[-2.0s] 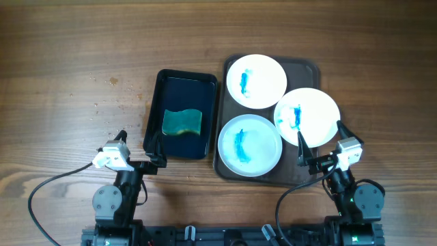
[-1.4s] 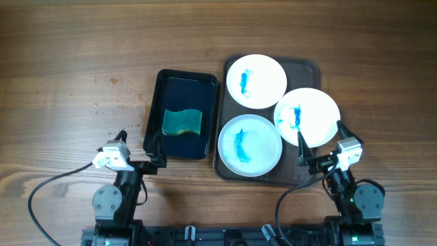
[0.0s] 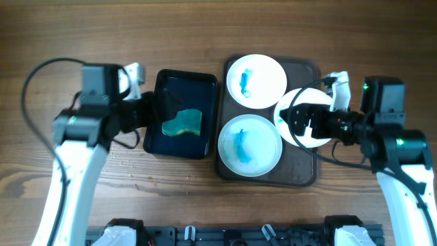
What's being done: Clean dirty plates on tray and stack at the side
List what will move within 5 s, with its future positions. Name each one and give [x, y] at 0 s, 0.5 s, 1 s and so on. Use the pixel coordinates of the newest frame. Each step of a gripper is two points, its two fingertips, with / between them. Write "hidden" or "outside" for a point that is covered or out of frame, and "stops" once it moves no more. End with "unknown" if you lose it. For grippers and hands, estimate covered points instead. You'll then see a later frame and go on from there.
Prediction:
green sponge: [182, 122] [182, 123] [180, 123] [184, 122] [196, 115] [231, 128] [244, 130] [256, 133] [243, 145] [246, 127] [255, 121]
pale blue plate: [250, 146] [250, 146] [250, 146] [250, 146] [248, 145] [247, 141] [247, 138] [249, 135] [250, 134] [252, 129] [251, 130]
white plate: [257, 81] [257, 81] [257, 81] [257, 81] [257, 81] [257, 81] [257, 80] [259, 77] [260, 75] [262, 70] [262, 70]
robot's left gripper: [148, 110]/[179, 102] [173, 125]/[187, 122] [177, 121]/[177, 121] [181, 121]/[181, 121] [181, 109]/[181, 109] [232, 120]/[232, 120] [228, 125]/[228, 125] [260, 131]/[260, 131] [232, 143]/[232, 143] [251, 123]/[251, 123] [242, 114]/[242, 114]
robot's right gripper: [282, 113]/[306, 113] [289, 131]/[311, 133] [284, 139]/[306, 141] [280, 144]/[302, 150] [276, 146]/[280, 147] [276, 143]/[276, 144] stops

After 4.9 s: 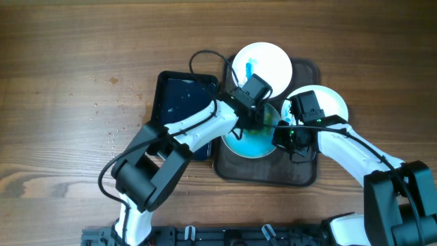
green sponge: [259, 120] [236, 129] [249, 156] [222, 124] [177, 131] [176, 128] [176, 127] [176, 127] [176, 127] hidden hidden
pale blue plate: [251, 129] [248, 135] [249, 135] [248, 133] [253, 147] [216, 110] [203, 90] [197, 82] [194, 80] stops
robot's left gripper: [254, 120]/[254, 120] [233, 127]/[233, 127] [246, 153]/[246, 153] [219, 122]/[219, 122] [162, 124]/[192, 116] [129, 113]/[161, 96] [128, 117]/[161, 100] stops
robot's right gripper: [277, 143]/[277, 143] [277, 143]/[277, 143] [277, 143]/[277, 143] [277, 143]/[277, 144] [283, 154]/[283, 154] [245, 99]/[245, 99] [229, 87]/[229, 87] [219, 79]/[219, 79] [216, 76]/[216, 76] [212, 75]/[212, 75] [211, 74]/[211, 74]

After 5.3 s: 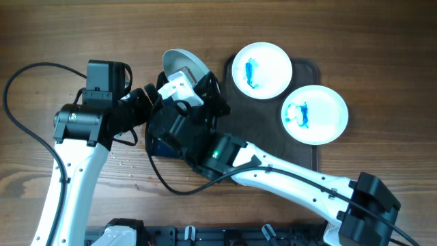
green sponge: hidden [176, 127] [176, 127] [176, 127] [176, 127] [176, 127] [176, 127] [178, 124] [180, 119] [183, 114] [238, 118]
pale blue plate: [190, 79] [237, 70] [284, 91] [332, 111] [370, 127] [368, 135] [367, 140] stops
white plate: [315, 115] [315, 115] [312, 115] [310, 114] [308, 114] [303, 115] [276, 132] [260, 142] [260, 142] [260, 142] [257, 133]
robot's left gripper: [128, 117]/[161, 100] [128, 117]/[161, 100] [128, 117]/[161, 100] [128, 117]/[161, 100] [128, 117]/[161, 100] [129, 117]/[161, 100] [132, 117]/[163, 100] [167, 129]/[189, 124] [178, 126]/[178, 126] [182, 114]/[182, 114] [250, 118]/[250, 118]
robot's right gripper: [211, 74]/[211, 74] [277, 69]/[278, 69] [423, 133]/[423, 133] [392, 136]/[401, 147] [328, 108]/[349, 114] [338, 128]/[338, 128] [289, 143]/[293, 144] [292, 127]/[300, 127] [298, 132]/[308, 134] [282, 134]/[289, 135] [285, 134]/[286, 134]

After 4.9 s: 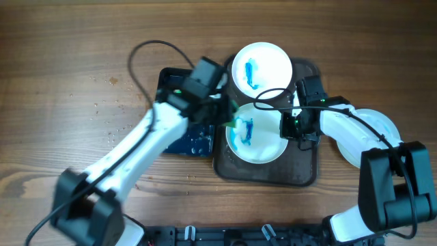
green sponge: [226, 113] [251, 123] [240, 126] [236, 132] [238, 122] [240, 111] [237, 122] [233, 135] [203, 131] [177, 123] [179, 120]
white plate: [257, 133] [256, 133] [255, 131] [253, 129] [254, 127] [254, 125] [253, 127] [251, 130] [252, 131] [248, 123] [232, 100]
robot's left gripper: [228, 113]/[228, 113] [245, 124]/[245, 124] [256, 134]/[256, 134] [230, 128]/[230, 128] [272, 130]/[273, 130] [243, 108]/[243, 108] [252, 133]/[252, 133] [240, 148]/[240, 148] [197, 109]/[198, 109] [164, 126]/[186, 119] [150, 110]/[182, 97]
robot's right gripper: [285, 134]/[286, 134] [285, 134]/[286, 134] [284, 134]/[284, 134] [280, 135]/[280, 135] [284, 134]/[285, 134] [284, 133]/[284, 133] [283, 135]/[284, 135] [282, 136]/[282, 136] [280, 136]/[280, 136] [285, 141]/[285, 141] [260, 96]/[260, 96]

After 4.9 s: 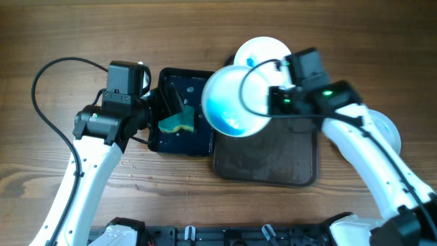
white plate: [237, 101] [209, 89] [209, 76] [208, 77] [208, 76] [223, 80] [296, 109] [368, 139] stops
white plate: [264, 65] [264, 65] [264, 65] [264, 65] [264, 65] [264, 65] [264, 65] [264, 65] [264, 65] [264, 74] [271, 119]
robot's right gripper: [271, 100]/[271, 100] [240, 88]/[240, 88] [231, 75]/[231, 75] [231, 75]/[231, 75] [231, 74]/[231, 74] [251, 69]/[251, 69] [376, 106]/[377, 106] [387, 136]/[398, 152] [298, 64]/[317, 64] [292, 75]/[292, 75] [308, 127]/[308, 127]

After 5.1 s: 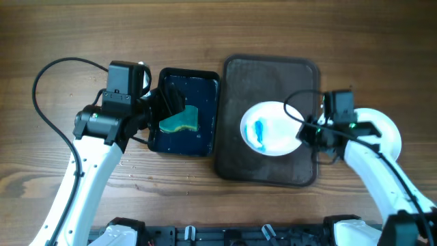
green sponge: [179, 120] [178, 120] [181, 119] [183, 122] [199, 116] [240, 109] [262, 124] [257, 131] [254, 135] [258, 140] [238, 131]
white plate: [272, 128] [270, 128] [270, 128] [270, 128] [269, 128] [266, 128] [265, 128] [262, 128] [261, 130] stops
robot's left gripper: [151, 110]/[182, 97] [172, 119]/[199, 113] [180, 124]/[188, 121] [173, 120]/[182, 117] [176, 112]/[176, 112] [257, 107]/[257, 107] [243, 114]/[243, 114] [267, 137]/[267, 137] [240, 122]/[240, 122] [253, 145]/[253, 145] [240, 109]/[241, 109]
robot's right gripper: [302, 136]/[302, 136] [298, 125]/[307, 127] [298, 131]/[307, 133] [299, 127]/[310, 129] [294, 130]/[302, 132] [293, 133]/[294, 133] [291, 134]/[291, 134] [291, 135]/[291, 136] [288, 137]/[288, 137] stops

